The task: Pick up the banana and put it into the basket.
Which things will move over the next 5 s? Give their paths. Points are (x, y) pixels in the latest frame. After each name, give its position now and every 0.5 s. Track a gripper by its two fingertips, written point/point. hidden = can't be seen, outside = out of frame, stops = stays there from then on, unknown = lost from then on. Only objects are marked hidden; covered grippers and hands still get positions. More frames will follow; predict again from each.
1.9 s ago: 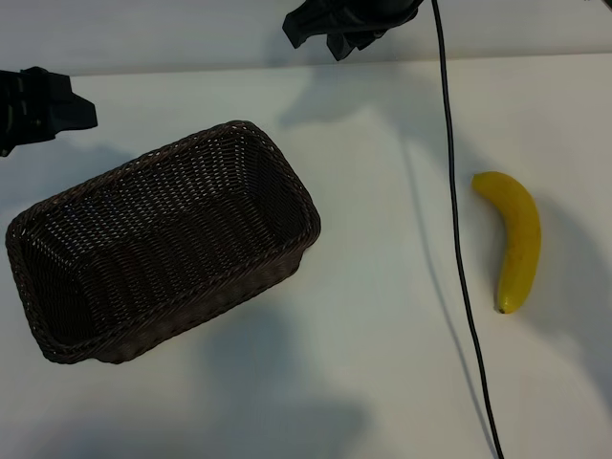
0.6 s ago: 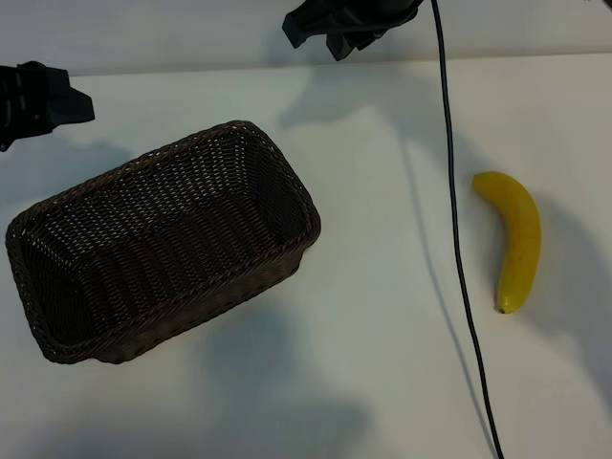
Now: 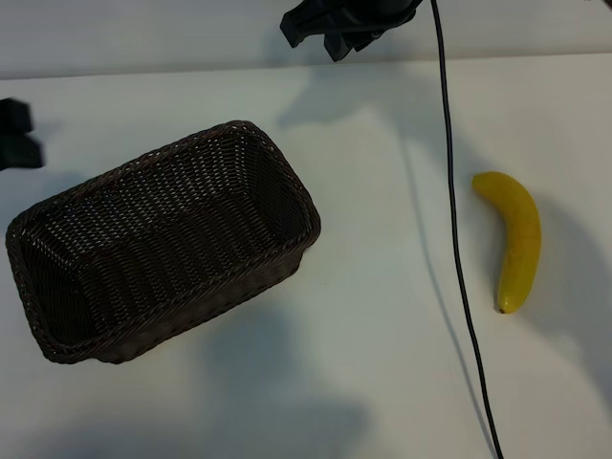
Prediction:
dark brown wicker basket: (163, 243) (163, 243) (163, 243) (163, 243) (164, 243) (168, 244) (173, 245) (179, 247) (183, 244) (190, 220) (202, 194)
robot's left gripper: outside/(32, 157) outside/(27, 272) outside/(23, 292) outside/(43, 281) (37, 307)/(77, 283) (66, 306)/(93, 288) (68, 305)/(95, 287) (76, 272)/(101, 258) (69, 241)/(95, 227) (81, 211)/(106, 197) (93, 192)/(117, 178)
robot's right gripper: (335, 52)/(354, 43) (335, 52)/(354, 43) (327, 56)/(364, 37) (325, 57)/(364, 38) (320, 59)/(359, 40) (315, 60)/(354, 43) (315, 60)/(353, 43) (313, 61)/(352, 43) stops

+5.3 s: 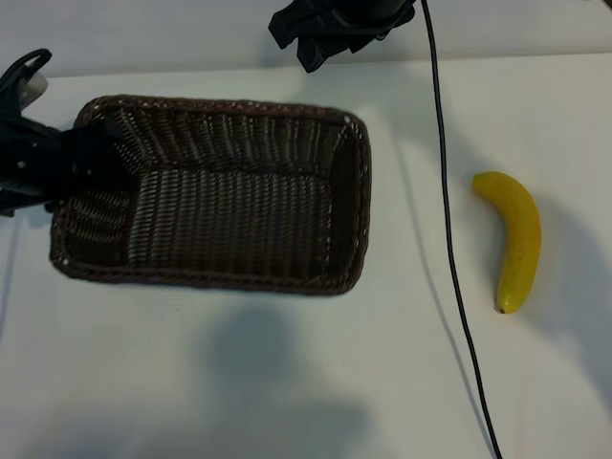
dark brown wicker basket: (212, 195) (227, 171) (232, 177) (236, 177) (236, 183) (231, 198) (228, 207) (229, 209) (232, 214) stops
robot's left gripper: (111, 194)/(133, 181) (132, 177)/(151, 162) (139, 191)/(158, 176) (144, 191)/(162, 175) (143, 194)/(161, 177) (138, 214)/(157, 198) (131, 223)/(151, 206) (131, 224)/(154, 205) (117, 218)/(150, 193) (63, 222)/(104, 203) (19, 177)/(66, 160)

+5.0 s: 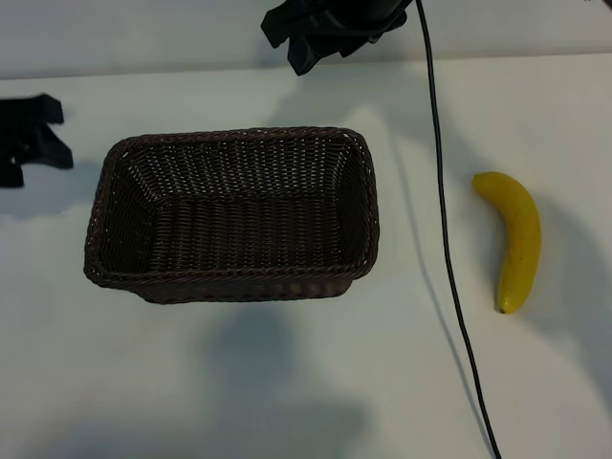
yellow banana: (515, 237) (515, 237) (515, 237) (515, 237) (515, 237) (514, 239) (512, 242) (514, 245) (521, 237) (529, 216) (532, 196)
robot's left gripper: (19, 177)/(66, 160) (25, 127)/(70, 108) (26, 124)/(71, 107) (33, 131)/(77, 115) (33, 132)/(77, 115) (34, 133)/(78, 117) (35, 137)/(79, 120) (37, 142)/(81, 126) (39, 143)/(80, 128) (40, 145)/(81, 129) (44, 147)/(85, 131)
robot's right gripper: (300, 65)/(338, 50) (330, 55)/(369, 35) (403, 36)/(445, 19) (521, 109)/(565, 91) (513, 175)/(553, 159) (501, 199)/(540, 184) (498, 226)/(535, 211) (505, 233)/(533, 223) (511, 236)/(539, 225) (519, 196)/(549, 186) (520, 184)/(552, 173)

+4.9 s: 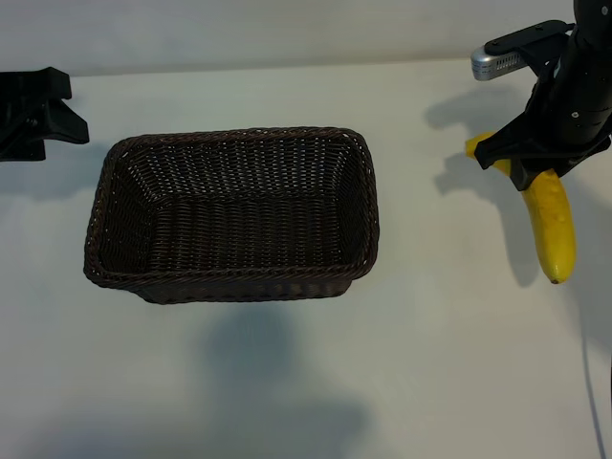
yellow banana: (535, 198) (518, 187) (462, 190) (409, 191) (370, 192) (334, 194) (307, 191) (283, 190) (260, 195) (237, 200) (231, 220)
robot's left gripper: (42, 148)/(83, 132) (45, 147)/(86, 132) (46, 148)/(86, 133) (46, 148)/(87, 134) (46, 148)/(87, 134) (46, 149)/(87, 135) (47, 152)/(88, 139) (47, 153)/(88, 139) (49, 156)/(89, 142) (54, 153)/(94, 140) (54, 154)/(94, 141)
robot's right gripper: (522, 183)/(553, 172) (507, 172)/(539, 162) (447, 175)/(477, 161) (394, 180)/(423, 164) (357, 169)/(386, 154) (318, 187)/(345, 170) (284, 168)/(311, 149) (266, 185)/(284, 158) (224, 198)/(233, 164) (211, 191)/(218, 157) (217, 217)/(223, 186)

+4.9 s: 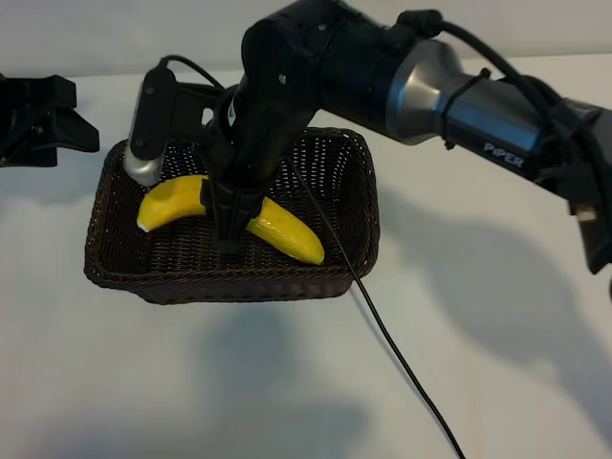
yellow banana: (230, 216) (232, 231) (234, 242) (236, 247) (239, 251) (241, 255) stops
robot's left gripper: (54, 154)/(94, 141) (54, 154)/(94, 141) (54, 154)/(94, 141) (54, 153)/(94, 141) (54, 153)/(94, 141) (54, 153)/(94, 141) (54, 153)/(94, 140) (52, 148)/(92, 136) (51, 146)/(91, 135) (50, 144)/(91, 133) (49, 141)/(90, 130)
robot's right gripper: (217, 214)/(223, 182) (219, 230)/(225, 200) (224, 245)/(230, 216) (225, 250)/(231, 222) (227, 252)/(232, 223) (231, 264)/(242, 219) (217, 225)/(233, 180) (249, 169)/(276, 132) (253, 114)/(290, 85) (266, 75)/(308, 50) (278, 86)/(320, 62)

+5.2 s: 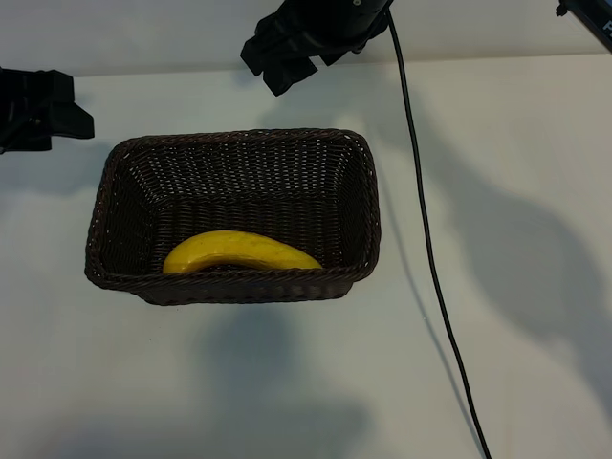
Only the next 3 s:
robot's left gripper: (48, 137)/(89, 126) (48, 135)/(88, 125) (47, 133)/(88, 122) (72, 117)/(108, 101) (101, 126)/(133, 109) stops
robot's right gripper: (278, 83)/(321, 58) (278, 83)/(321, 58) (279, 82)/(320, 58) (275, 98)/(316, 76) stops

